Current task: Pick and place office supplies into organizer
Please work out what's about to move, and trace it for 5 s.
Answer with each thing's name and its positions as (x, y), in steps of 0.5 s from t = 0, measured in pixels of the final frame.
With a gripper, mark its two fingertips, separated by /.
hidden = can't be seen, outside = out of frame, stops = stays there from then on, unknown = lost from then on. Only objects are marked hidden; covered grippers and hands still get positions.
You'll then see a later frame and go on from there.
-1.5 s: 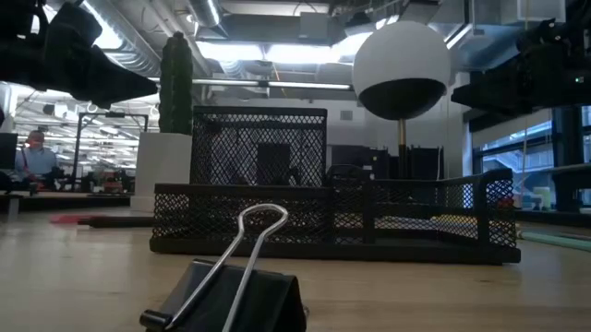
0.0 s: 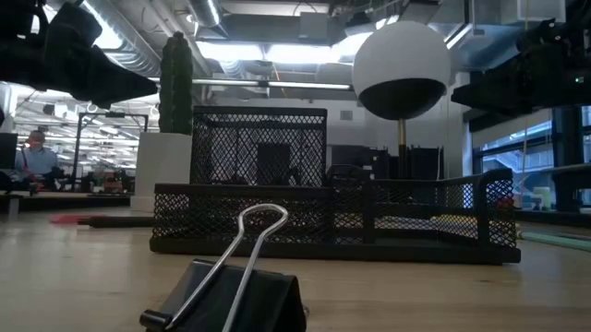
robot's left gripper: (157, 90)/(155, 87) (157, 90)/(155, 87) (157, 90)/(155, 87) (157, 90)/(155, 87) (157, 90)/(155, 87) (157, 90)/(155, 87) (156, 87)/(153, 85) (156, 86)/(148, 81) (159, 81)/(149, 75) (176, 94)/(162, 91) (144, 155)/(131, 150)

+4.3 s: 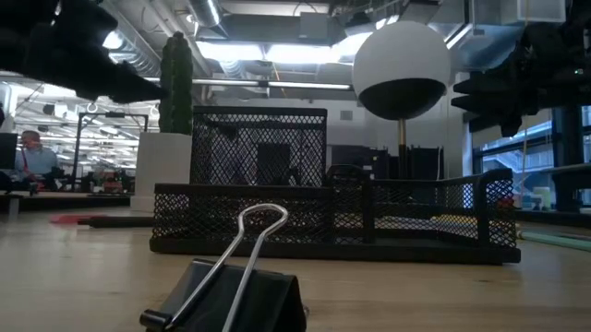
robot's left gripper: (168, 95)/(157, 91) (157, 135)/(141, 133) (131, 177)/(116, 172) (100, 211)/(90, 215) (118, 208)/(116, 213) (111, 210)/(110, 214) (101, 235)/(95, 243) (108, 229)/(105, 234) (108, 230)/(105, 233) (114, 231)/(110, 233) (122, 215)/(119, 216)

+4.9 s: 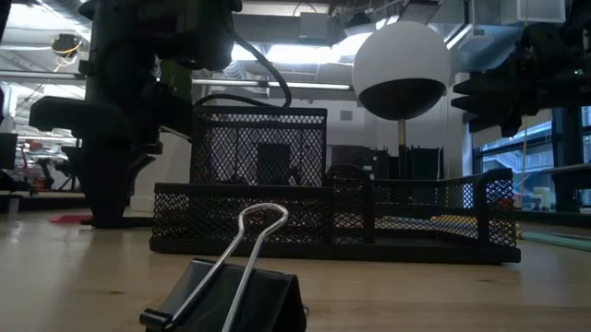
black pen: (149, 221) (164, 171) (198, 107) (249, 48) (273, 13) (269, 23) (268, 69) (269, 99) (252, 105) (257, 120) (269, 138)
robot's left gripper: (116, 224)/(112, 226) (118, 185)/(114, 185) (154, 114)/(151, 111) (219, 88)/(214, 89) (274, 33)/(268, 40) (280, 21)/(275, 30) (291, 52)/(286, 59) (303, 69)/(298, 75) (297, 55)/(293, 62) (309, 101)/(303, 106) (313, 96)/(303, 107)

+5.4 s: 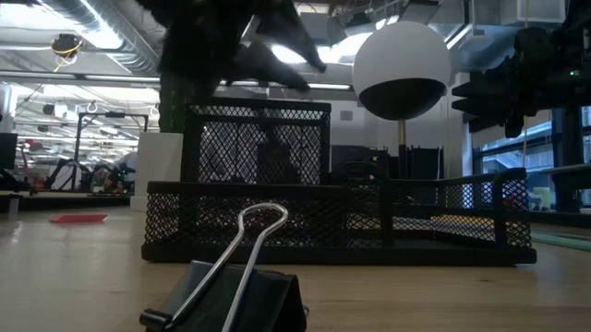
black pen: (278, 152) (267, 156) (257, 161) (248, 164) stops
robot's left gripper: (324, 67)/(310, 83) (285, 6)/(282, 22) outside (219, 13)/(218, 4) (15, 97)/(18, 90) outside outside outside outside outside outside

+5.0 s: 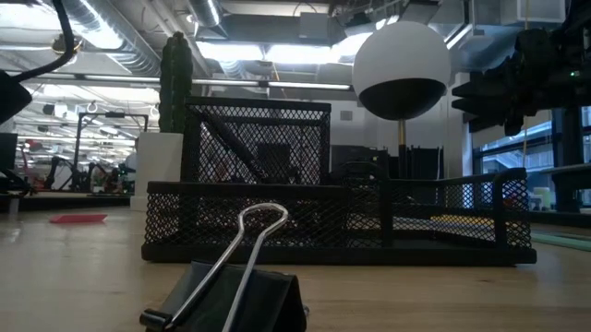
black binder clip: hidden (114, 76) (200, 101) (204, 147) (208, 195) (212, 223) stops
robot's left gripper: outside (94, 59)/(94, 59) (191, 91)/(191, 91) (189, 163)/(189, 163) (179, 184)/(178, 183) (171, 125)/(163, 112) (194, 6)/outside (249, 49)/(240, 7) (249, 33)/(241, 3) (138, 143)/(141, 138) (93, 185)/(105, 186)

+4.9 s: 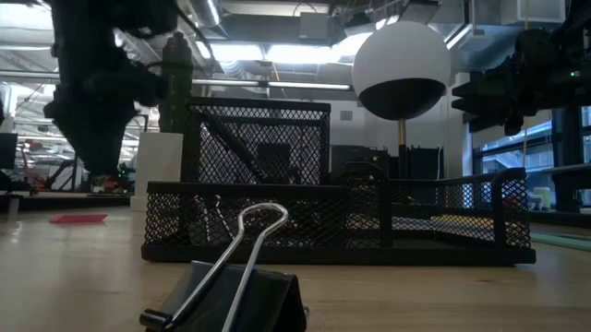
pink eraser: (78, 219) (78, 219) (78, 219) (78, 219) (83, 211) (88, 203) (102, 165) (154, 5) (195, 66) (237, 128) (257, 160)
black mesh desk organizer: (331, 196) (331, 196) (331, 196) (331, 196) (331, 196) (331, 196) (331, 196) (331, 196) (331, 196) (331, 196) (344, 196)
robot's left gripper: (98, 176)/(110, 176) (76, 202)/(87, 206) (73, 213)/(85, 219) (75, 222)/(84, 226) (79, 223)/(84, 225) (80, 223)/(83, 225) (107, 184)/(110, 182) (166, 10)/outside (209, 26)/(197, 3) (247, 119)/(243, 113) (260, 170)/(260, 171)

